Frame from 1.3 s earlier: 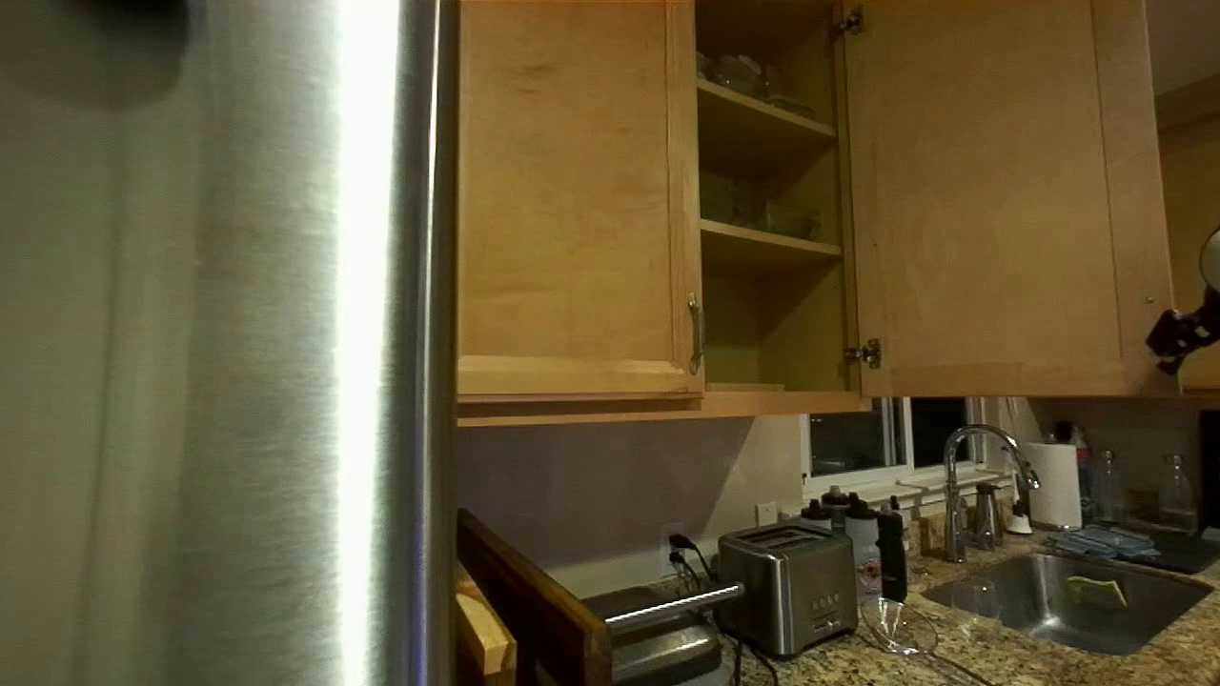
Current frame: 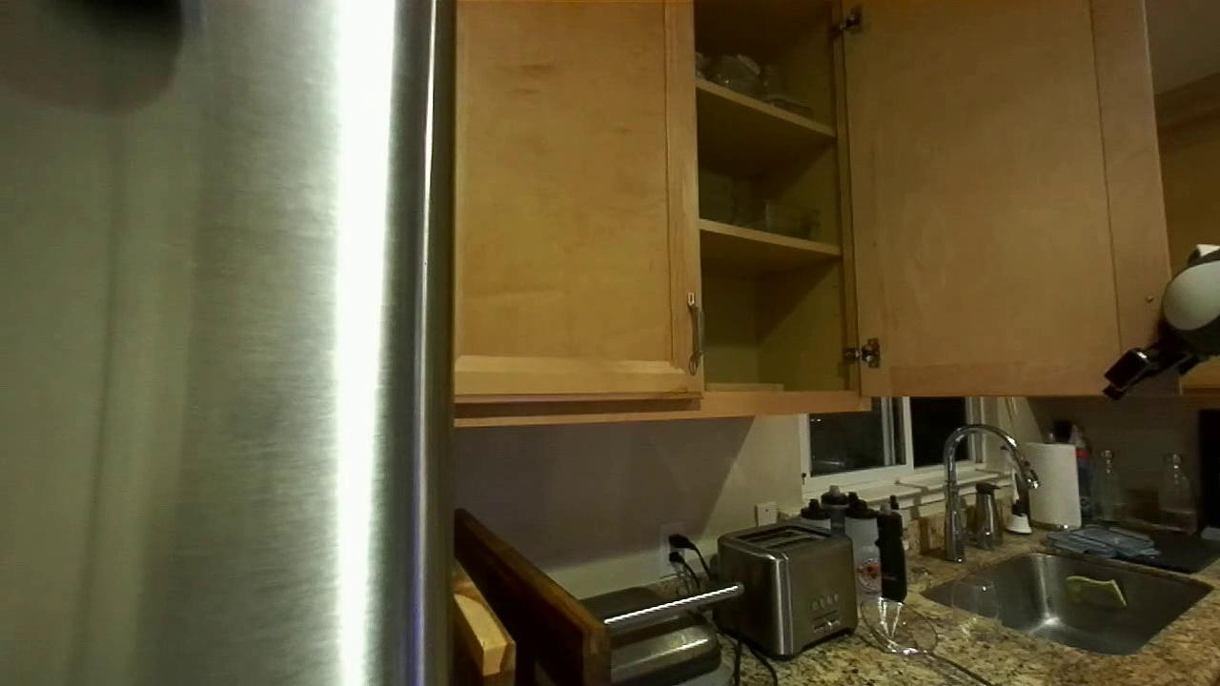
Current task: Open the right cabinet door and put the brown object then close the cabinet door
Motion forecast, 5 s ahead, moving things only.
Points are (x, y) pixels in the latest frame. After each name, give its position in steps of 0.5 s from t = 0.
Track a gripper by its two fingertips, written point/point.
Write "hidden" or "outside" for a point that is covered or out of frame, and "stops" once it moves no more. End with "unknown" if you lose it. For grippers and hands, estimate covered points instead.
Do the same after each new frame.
wooden cabinet door with metal handle: (1012, 194) (1012, 194) (1003, 194) (963, 194) (871, 194) (839, 195) (811, 196) (804, 196) (793, 197) (781, 198) (778, 198)
gripper: (1166, 374)/(1114, 393) (1155, 379)/(1111, 401) (1144, 379)/(1105, 405) (1075, 373)/(1050, 407) (905, 358)/(901, 398) (863, 371)/(858, 405) (875, 407)/(854, 427) (825, 394)/(806, 395) (782, 387)/(781, 387) (766, 378)/(766, 378) (802, 420)/(802, 420)

